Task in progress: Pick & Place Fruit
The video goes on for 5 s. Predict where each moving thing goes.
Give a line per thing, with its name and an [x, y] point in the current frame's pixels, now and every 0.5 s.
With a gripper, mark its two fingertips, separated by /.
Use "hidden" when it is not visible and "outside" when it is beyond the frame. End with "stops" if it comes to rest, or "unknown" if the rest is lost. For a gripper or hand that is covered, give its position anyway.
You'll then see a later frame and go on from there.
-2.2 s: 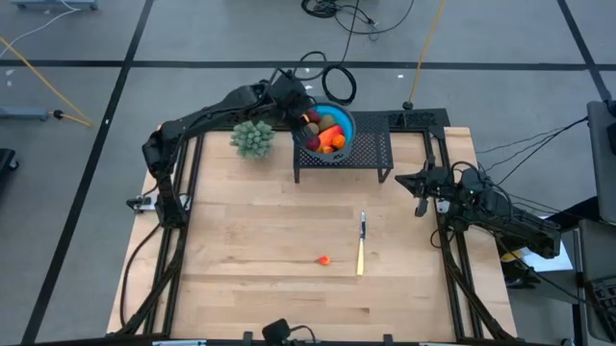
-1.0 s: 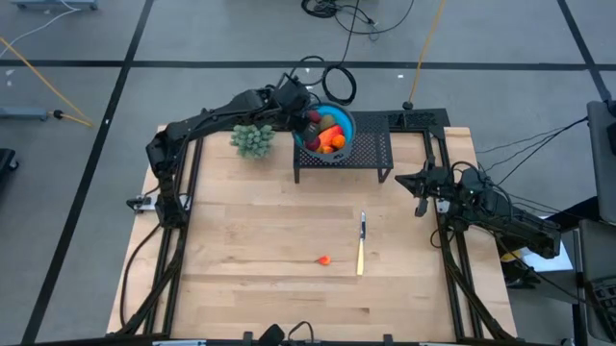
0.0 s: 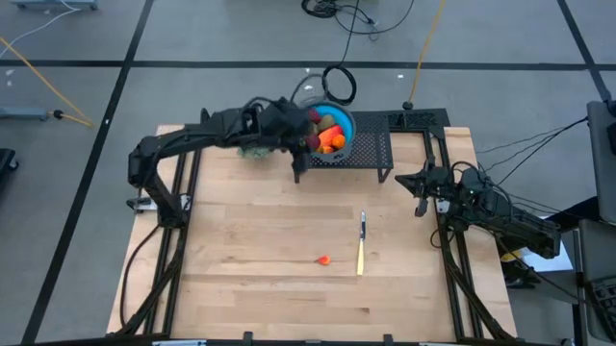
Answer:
robot's left gripper: [309, 132]/[315, 145] [320, 175]/[322, 191] [328, 209]/[327, 226] [337, 235]/[335, 253] [337, 252]/[334, 268] [330, 252]/[327, 267] [327, 248]/[324, 263] [325, 248]/[321, 262] [329, 251]/[326, 264] stops

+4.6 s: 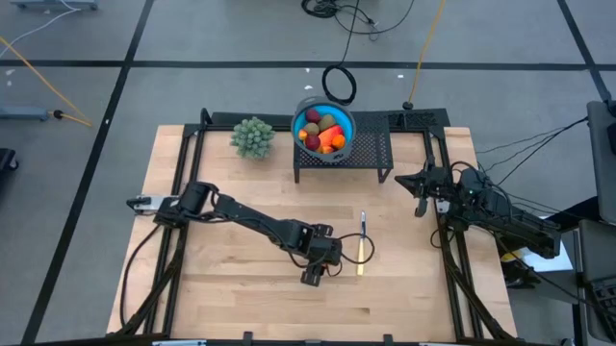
small red-orange fruit with stem: hidden hidden hidden hidden [337, 226] [337, 242] [308, 250] [328, 220] [333, 198] [343, 213] [332, 184]
robot's left gripper: [329, 254]/[326, 268] [328, 253]/[325, 266] [328, 255]/[325, 265] [326, 242]/[325, 250] [340, 224]/[339, 233] [344, 239]/[335, 249] [316, 248]/[305, 258] [335, 225]/[326, 238] [340, 193]/[332, 206] [354, 216]/[352, 227] [333, 179]/[335, 189]

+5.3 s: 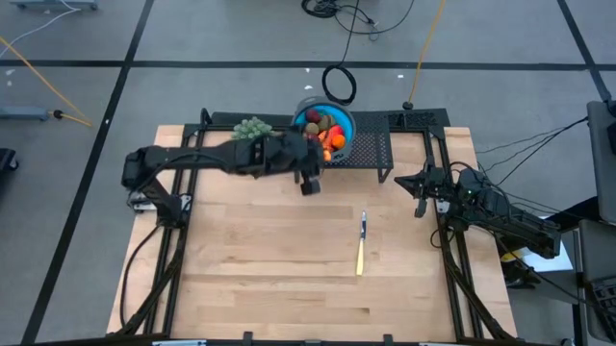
small red-orange fruit with stem: [325, 156] [315, 125] [311, 118] [308, 115] [306, 118] [304, 120] stops
robot's left gripper: [326, 151]/[328, 160] [316, 122]/[319, 130] [310, 116]/[315, 122] [306, 115]/[311, 120] [305, 119]/[310, 123] [304, 118]/[309, 123] [304, 113]/[313, 122] [296, 114]/[305, 124] [300, 136]/[304, 142] [305, 150]/[306, 151] [312, 170]/[312, 170]

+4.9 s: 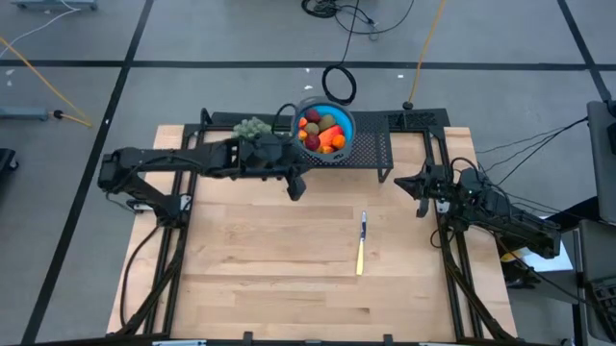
robot's left gripper: [313, 164]/[314, 165] [305, 184]/[305, 184] [275, 190]/[275, 190] [255, 194]/[255, 195] [251, 200]/[251, 200] [248, 205]/[248, 205] [240, 204]/[240, 204] stops
robot's right gripper: [395, 180]/[395, 180] [393, 183]/[393, 183] [389, 178]/[389, 178] [381, 184]/[381, 184] [366, 199]/[366, 199] [355, 222]/[355, 222] [352, 235]/[352, 235] [360, 245]/[360, 245] [366, 261]/[366, 261] [364, 261]/[364, 261] [360, 263]/[363, 262]

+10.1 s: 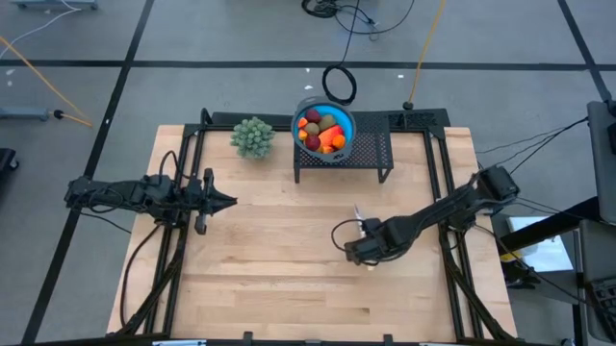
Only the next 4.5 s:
knife with pale yellow handle: [363, 237] [367, 219] [371, 201] [379, 174] [385, 143] [382, 130] [377, 130] [372, 133] [369, 136] [369, 139]
robot's right gripper: [364, 254]/[368, 253] [365, 244]/[368, 244] [369, 226]/[372, 226] [377, 192]/[380, 192] [387, 159]/[390, 160] [379, 147]/[382, 147] [376, 146]/[380, 147] [371, 148]/[375, 148] stops

